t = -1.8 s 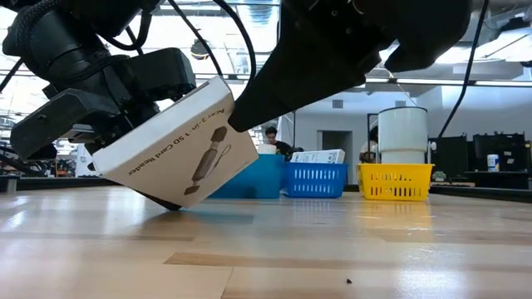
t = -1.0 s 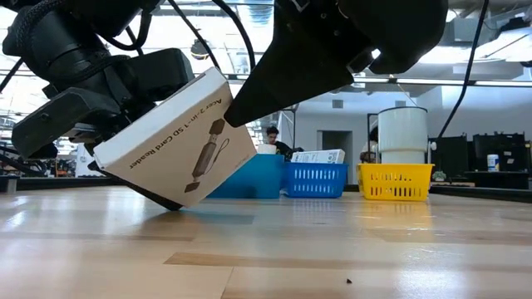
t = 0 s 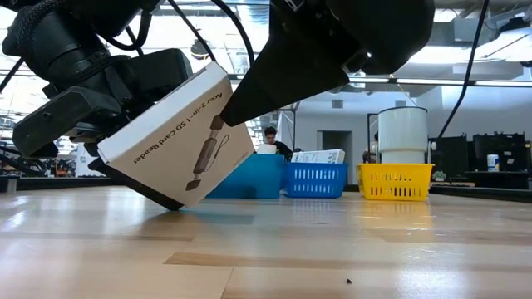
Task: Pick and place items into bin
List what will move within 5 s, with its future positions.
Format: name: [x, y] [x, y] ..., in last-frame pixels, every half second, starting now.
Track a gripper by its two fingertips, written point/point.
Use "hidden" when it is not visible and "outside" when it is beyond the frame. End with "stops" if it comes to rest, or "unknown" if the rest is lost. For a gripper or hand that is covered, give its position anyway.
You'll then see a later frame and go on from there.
white Acer card reader box: [177, 135] [181, 132] [182, 134] [191, 137] [197, 133] [192, 128] [181, 124] [182, 124] [183, 124] [186, 126] [192, 128]
robot's right gripper: [224, 129]/[233, 120] [225, 126]/[235, 116] [226, 127]/[237, 117] [235, 134]/[244, 124] [239, 133]/[248, 122] [237, 132]/[246, 119] [228, 125]/[236, 112] [228, 124]/[236, 111] [228, 124]/[237, 110] [233, 127]/[242, 113] [239, 128]/[247, 115]

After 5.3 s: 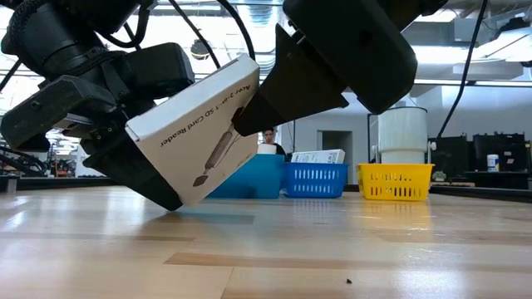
white Acer card reader box: [195, 130] [195, 130] [179, 131] [173, 131] [238, 93] [308, 47] [315, 54] [308, 105] [304, 134] [303, 146] [299, 160]
white printed carton: [318, 161] [318, 161] [318, 161] [318, 161] [318, 161] [318, 161] [318, 161] [318, 161] [319, 165] [322, 170] [321, 173]
robot's left gripper: [176, 208]/[176, 208] [175, 208]/[175, 208] [175, 209]/[175, 209] [174, 208]/[174, 208] [177, 207]/[177, 207] [192, 195]/[192, 195] [194, 194]/[194, 194] [189, 198]/[189, 198] [180, 205]/[180, 205] stops
robot's right gripper: [242, 128]/[249, 114] [242, 126]/[250, 112] [234, 125]/[236, 107] [215, 129]/[215, 123] [242, 128]/[241, 125] [329, 25]/[330, 23] [324, 36]/[326, 35] [303, 90]/[304, 91] [308, 136]/[310, 136] [303, 134]/[308, 135] [314, 132]/[322, 134]

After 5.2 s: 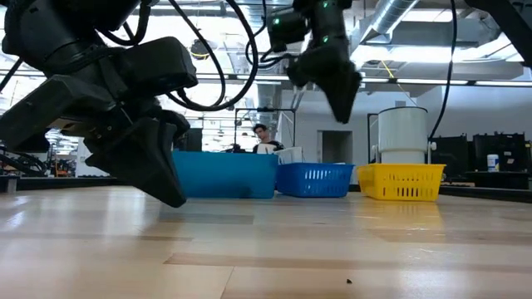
robot's left gripper: [179, 205]/[179, 205] [192, 133]/[192, 133] outside [120, 11]/[120, 11] [120, 13]/[120, 13] outside outside outside outside [79, 58]/[79, 58] [103, 73]/[103, 73]
robot's right gripper: [337, 124]/[342, 125] [347, 87]/[345, 91] outside outside [445, 38]/[427, 52] [451, 63]/[432, 76] [455, 64]/[435, 79] stops

